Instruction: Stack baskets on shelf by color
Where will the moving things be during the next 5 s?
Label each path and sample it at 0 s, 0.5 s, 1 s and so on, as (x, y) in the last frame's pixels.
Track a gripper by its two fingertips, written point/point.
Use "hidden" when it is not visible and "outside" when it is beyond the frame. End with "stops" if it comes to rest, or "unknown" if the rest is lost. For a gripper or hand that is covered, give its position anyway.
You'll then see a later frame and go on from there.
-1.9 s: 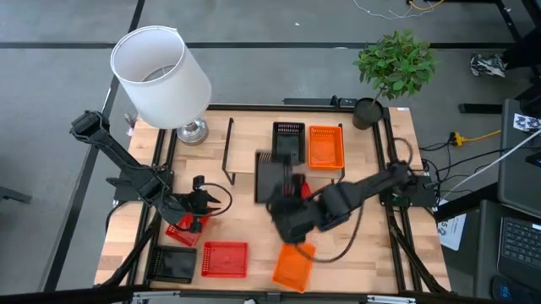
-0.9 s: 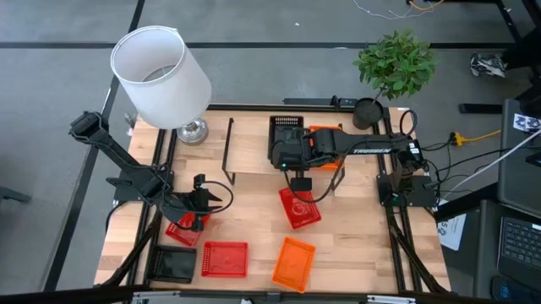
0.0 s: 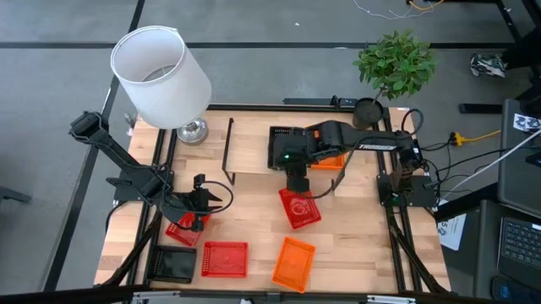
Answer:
black plastic basket: (172, 264) (172, 264) (172, 264) (196, 252) (220, 240) (234, 232) stops
red plastic basket: (188, 221) (188, 221) (188, 221) (192, 211) (196, 202) (199, 196) stops
red plastic basket: (225, 259) (225, 259) (225, 259) (244, 256) (264, 253) (276, 252) stops
orange plastic basket: (294, 264) (294, 264) (294, 264) (302, 267) (309, 269) (314, 270) stops
robot's left gripper: (224, 201)/(223, 206) (215, 227)/(213, 232) (172, 261)/(173, 266) (182, 265)/(183, 269) (225, 236)/(227, 240) (262, 226)/(262, 230) (214, 259)/(212, 264) (207, 247)/(206, 252) stops
robot's right gripper: (287, 171)/(287, 163) (311, 216)/(309, 207) (315, 215)/(314, 205) (315, 215)/(314, 205) (315, 216)/(314, 206) (314, 217)/(313, 206) (276, 236)/(275, 226) (246, 245)/(246, 237) (247, 224)/(247, 216) (249, 222)/(250, 214) (250, 220)/(251, 219)

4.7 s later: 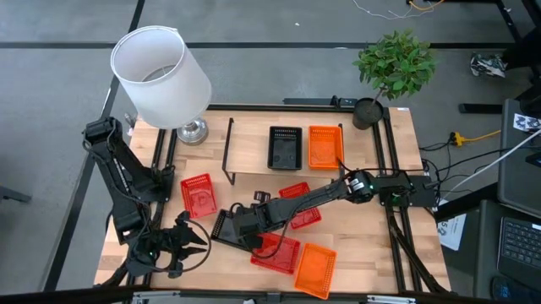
black plastic basket: (233, 231) (231, 228) (235, 208) (269, 155) (285, 146) (301, 137) (299, 136) (284, 139) (286, 139) (284, 144) (285, 149)
robot's left gripper: (208, 246)/(207, 251) (208, 246)/(207, 251) (208, 247)/(207, 252) (208, 246)/(207, 251) (208, 246)/(207, 251) (208, 245)/(207, 250) (214, 239)/(213, 244) stops
robot's right gripper: (250, 222)/(251, 215) (249, 219)/(249, 218) (256, 203)/(257, 203) (290, 163)/(290, 163) (297, 141)/(297, 141) (314, 138)/(314, 138) (314, 155)/(314, 155) (299, 151)/(299, 151) (301, 151)/(302, 152) (299, 154)/(300, 154) (296, 153)/(302, 154)

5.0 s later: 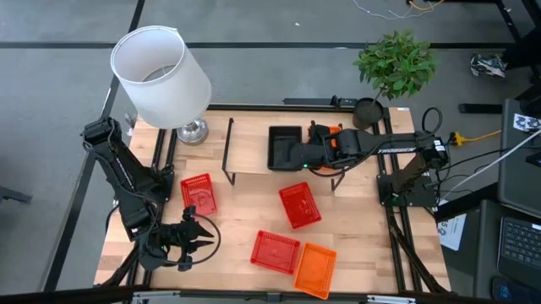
red plastic basket: (199, 196) (199, 196) (199, 196) (199, 196) (199, 196) (199, 195) (200, 196) (232, 188) (244, 165) (243, 146) (243, 146)
robot's left gripper: (215, 238)/(215, 243) (215, 238)/(215, 243) (217, 234)/(217, 239) (207, 215)/(208, 218) (202, 209)/(204, 215) (202, 211)/(204, 218) (203, 217)/(204, 219) (227, 238)/(227, 238) (243, 171)/(243, 171) (242, 166)/(242, 166) (243, 166)/(243, 168)
robot's right gripper: (296, 153)/(302, 154) (290, 172)/(296, 171) (323, 208)/(328, 202) (364, 221)/(369, 216) (366, 226)/(370, 221) stops

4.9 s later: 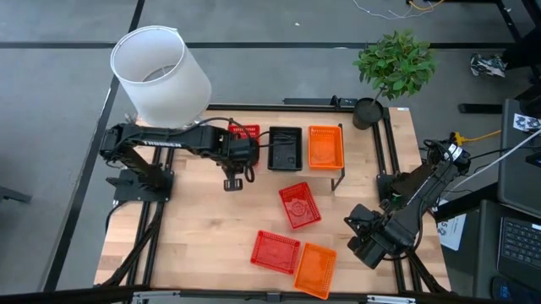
red plastic basket: (276, 252) (276, 252) (276, 252) (276, 252) (273, 250) (257, 242) (247, 226) (246, 226) (245, 226) (252, 237) (231, 175)
robot's left gripper: (243, 166)/(243, 167) (244, 163)/(245, 168) (264, 192)/(263, 198) (272, 230)/(272, 236) (272, 253)/(271, 260) (248, 222)/(247, 227) (249, 231)/(249, 237) (265, 239)/(267, 246) (262, 239)/(265, 246) (256, 260)/(257, 260) (238, 211)/(238, 212)
robot's right gripper: (364, 229)/(368, 224) (363, 230)/(368, 224) (361, 233)/(365, 228) (350, 230)/(355, 225) (341, 222)/(346, 218) (337, 228)/(342, 224) (337, 227)/(342, 223) (337, 228)/(342, 224) (338, 229)/(343, 224) (338, 229)/(343, 225) (339, 233)/(344, 228)

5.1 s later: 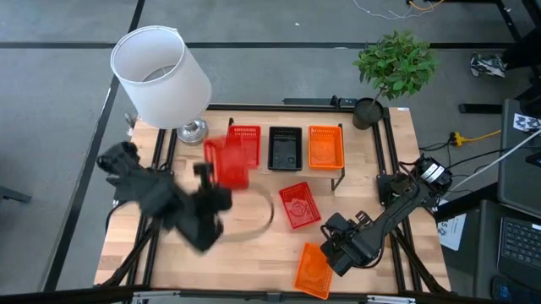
red plastic basket: (227, 163) (233, 133) (242, 142) (243, 145) stops
red plastic basket: (299, 205) (299, 205) (299, 205) (299, 205) (299, 205) (295, 206) (280, 208) (280, 208) (280, 208) (280, 208) (274, 212)
robot's left gripper: (233, 190)/(233, 190) (236, 155)/(236, 155) (240, 161)/(240, 161) (242, 162)/(242, 164) (253, 164)/(254, 171) (224, 194)/(223, 201) (216, 201)/(216, 208) (234, 217)/(234, 225) (268, 215)/(266, 222) (271, 223)/(269, 229) (267, 228)/(267, 229)
robot's right gripper: (338, 233)/(343, 229) (338, 234)/(343, 229) (338, 234)/(343, 229) (338, 234)/(343, 230) (340, 236)/(344, 231) (329, 213)/(334, 209) (291, 228)/(295, 222) (303, 238)/(306, 231) (337, 225)/(342, 220) stops

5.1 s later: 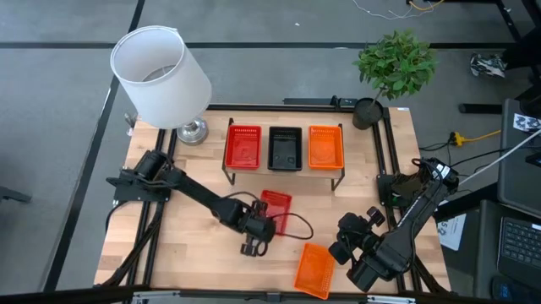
red plastic basket: (273, 213) (251, 228) (235, 155) (241, 141) (247, 142) stops
orange plastic basket: (315, 270) (315, 270) (315, 270) (315, 270) (315, 270) (315, 270) (315, 270) (315, 270) (315, 270) (316, 263) (318, 254)
robot's left gripper: (265, 232)/(265, 232) (240, 249)/(240, 249) (231, 157)/(231, 157) (240, 157)/(240, 157) (243, 163)/(243, 163) (244, 161)/(244, 164) (247, 157)/(247, 162) (251, 196)/(250, 202) (230, 210)/(229, 216) stops
robot's right gripper: (341, 227)/(346, 222) (341, 227)/(346, 222) (341, 227)/(346, 222) (340, 227)/(346, 222) (341, 228)/(346, 223) (343, 229)/(348, 224) (343, 229)/(349, 224) (338, 238)/(342, 232) (307, 301)/(308, 293) (308, 297)/(309, 291) (313, 278)/(314, 272)

